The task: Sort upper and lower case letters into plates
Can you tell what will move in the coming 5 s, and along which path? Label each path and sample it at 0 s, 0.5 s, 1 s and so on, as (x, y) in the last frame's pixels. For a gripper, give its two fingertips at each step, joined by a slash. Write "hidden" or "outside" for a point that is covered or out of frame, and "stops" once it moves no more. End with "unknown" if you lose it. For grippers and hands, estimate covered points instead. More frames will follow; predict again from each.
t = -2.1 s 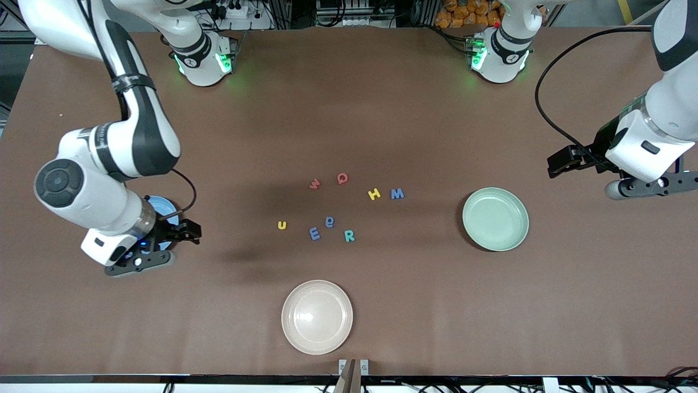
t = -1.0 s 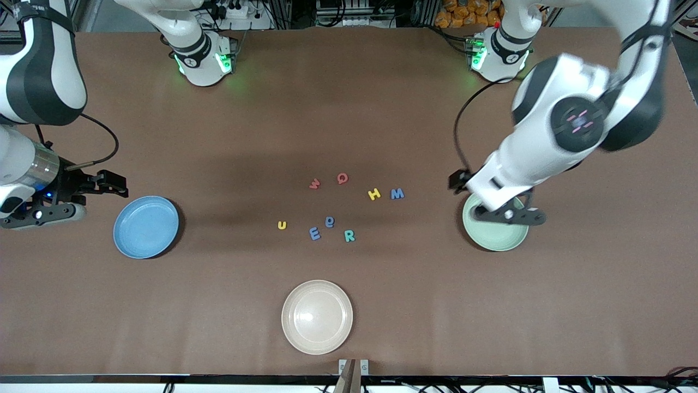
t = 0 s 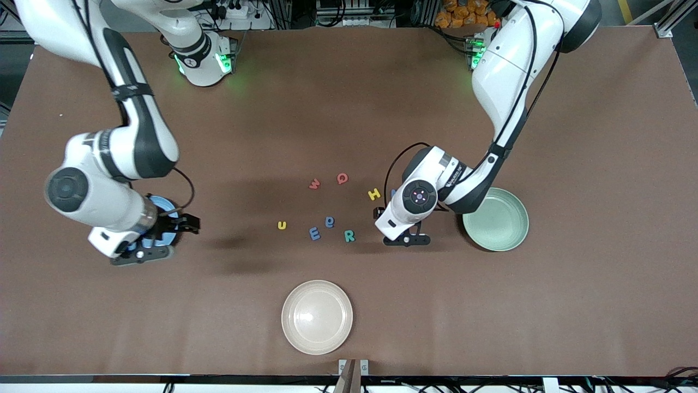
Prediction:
robot's left gripper: (383, 216)/(411, 215) (386, 207)/(413, 202) (388, 200)/(415, 195) (386, 200)/(412, 196) (389, 199)/(407, 196) (392, 197)/(404, 195) (395, 198)/(408, 196) (436, 208)/(449, 208) (479, 218)/(493, 221) (445, 213)/(473, 215) (382, 211)/(409, 204)
robot's right gripper: (164, 236)/(197, 231) (222, 231)/(254, 227) (255, 227)/(284, 228) (260, 227)/(288, 230) (263, 224)/(290, 227) (265, 222)/(292, 225) (266, 221)/(293, 225) (277, 224)/(287, 225) (267, 226)/(275, 227) (180, 232)/(188, 231) (129, 238)/(139, 235)

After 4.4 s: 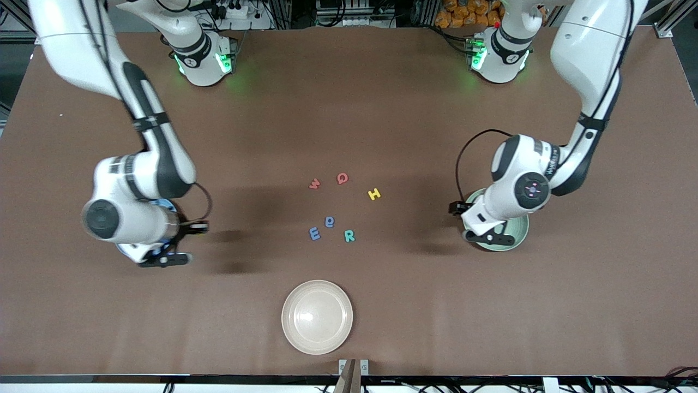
robot's left gripper: (454, 214)/(482, 216) (390, 211)/(418, 206) (359, 212)/(384, 202) (360, 212)/(385, 201) (363, 204)/(388, 194) (366, 203)/(384, 195) (366, 202)/(383, 195) (368, 200)/(378, 195) (369, 201)/(379, 197) (371, 202)/(379, 198) (398, 208)/(408, 206)
robot's right gripper: (195, 230)/(203, 230) (130, 238)/(138, 235) (126, 241)/(149, 233) (154, 238)/(182, 229) (188, 232)/(216, 226) (189, 232)/(217, 226) (192, 231)/(221, 226) (206, 227)/(235, 224) (245, 229)/(274, 224) (279, 228)/(307, 224) (296, 227)/(324, 226)

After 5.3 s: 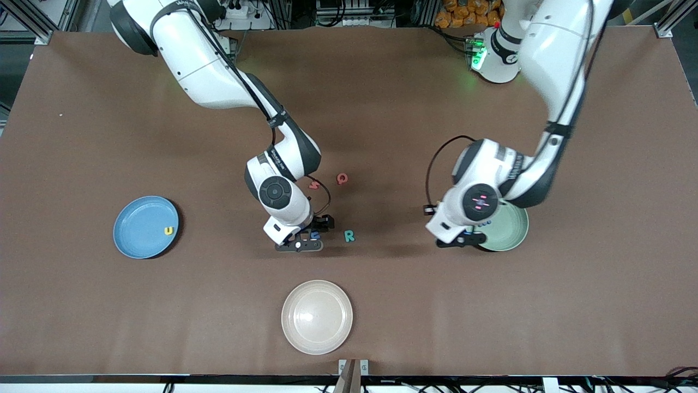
blue lowercase m: (314, 233) (314, 233) (314, 233) (314, 233) hidden hidden hidden hidden hidden (125, 225) (133, 226)
robot's left gripper: (439, 210)/(450, 209) (485, 208)/(496, 209) (474, 205)/(500, 208) (429, 213)/(458, 209) (411, 226)/(438, 217) (388, 230)/(413, 217) (370, 232)/(393, 217) (357, 236)/(382, 223) (333, 228)/(362, 225) (337, 236)/(365, 235) (336, 235)/(362, 235)
robot's right gripper: (298, 230)/(326, 228) (296, 232)/(324, 229) (297, 231)/(324, 228) (297, 231)/(325, 228) (302, 232)/(321, 229) (308, 232)/(317, 231) (299, 236)/(307, 236) (252, 236)/(262, 235) (168, 235)/(177, 232) (121, 223)/(130, 220) (120, 223)/(137, 218)

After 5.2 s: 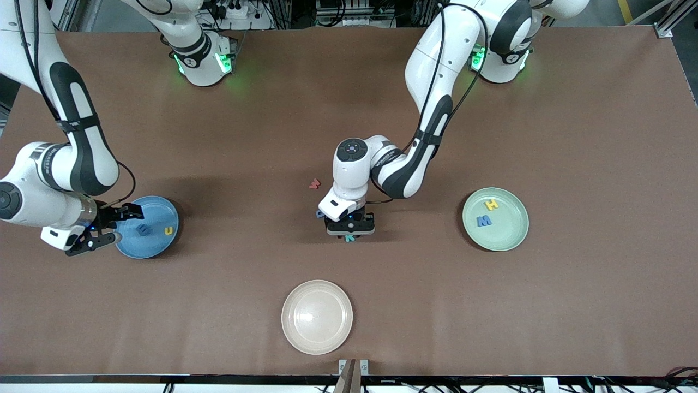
teal letter R: (349, 236) (349, 236) (347, 236) (350, 236) (361, 241) (372, 246) hidden hidden hidden (482, 201) (482, 201)
robot's left gripper: (338, 237)/(357, 236) (339, 236)/(355, 235) (341, 236)/(351, 235) (343, 235)/(353, 234) (349, 237)/(358, 235) (364, 244)/(373, 243) (412, 249)/(422, 249) (476, 223)/(486, 224) (473, 203)/(497, 206) (420, 204)/(450, 201) (389, 210)/(417, 204)
robot's right gripper: (116, 225)/(141, 216) (131, 230)/(159, 219) (171, 230)/(200, 223) (205, 224)/(235, 219) (222, 222)/(252, 219) (236, 221)/(265, 220) (286, 219)/(315, 215) (296, 219)/(324, 215) (308, 213)/(335, 206) stops

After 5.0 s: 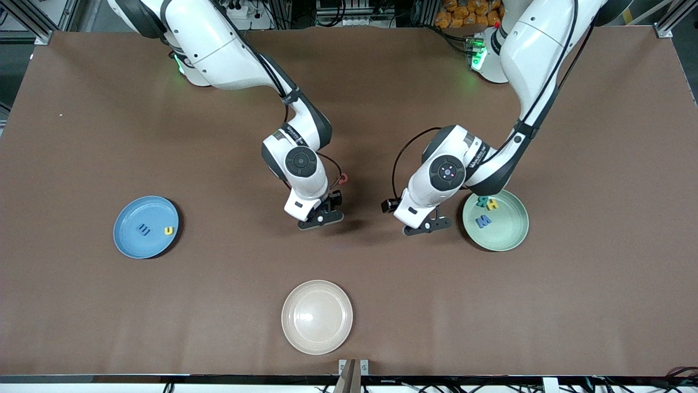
robot's left gripper: (389, 210)/(417, 204) (379, 208)/(408, 203) (359, 194)/(388, 195) (330, 175)/(357, 181) (336, 177)/(362, 185) (328, 173)/(354, 179) (332, 178)/(346, 181) (335, 177)/(345, 179) (354, 187)/(365, 189) (423, 201)/(435, 205) (504, 199)/(516, 204)
robot's right gripper: (310, 213)/(332, 208) (316, 214)/(327, 211) (275, 229)/(286, 228) (182, 240)/(193, 237) (146, 228)/(157, 225) (138, 222)/(159, 217) (139, 224)/(167, 216) (145, 223)/(173, 214) (189, 216)/(218, 211) (232, 207)/(262, 208) (270, 191)/(300, 196)

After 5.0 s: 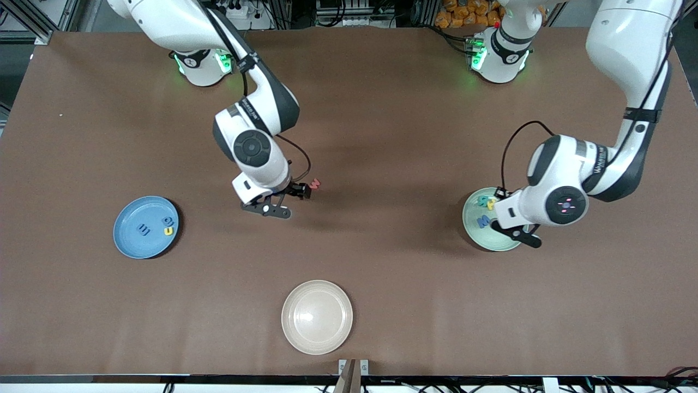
red letter w: (314, 183) (314, 183) (314, 183) (314, 183) (315, 184) (316, 185) (260, 204) (171, 223) (156, 229) stops
robot's left gripper: (505, 199)/(517, 204) (502, 197)/(519, 205) (515, 210)/(549, 221) (553, 211)/(594, 217) (577, 182)/(624, 186) (579, 169)/(625, 173) (585, 164)/(632, 166) (583, 156)/(631, 159) (587, 138)/(634, 139) (575, 133)/(622, 135) (584, 135)/(630, 135)
robot's right gripper: (271, 190)/(300, 196) (292, 174)/(317, 184) (297, 171)/(320, 184) (306, 176)/(328, 189) (309, 179)/(325, 188) (314, 182)/(321, 186) (260, 199)/(268, 202) (169, 220)/(178, 221) (125, 221)/(137, 221) (89, 211)/(125, 208) (36, 165)/(83, 160)

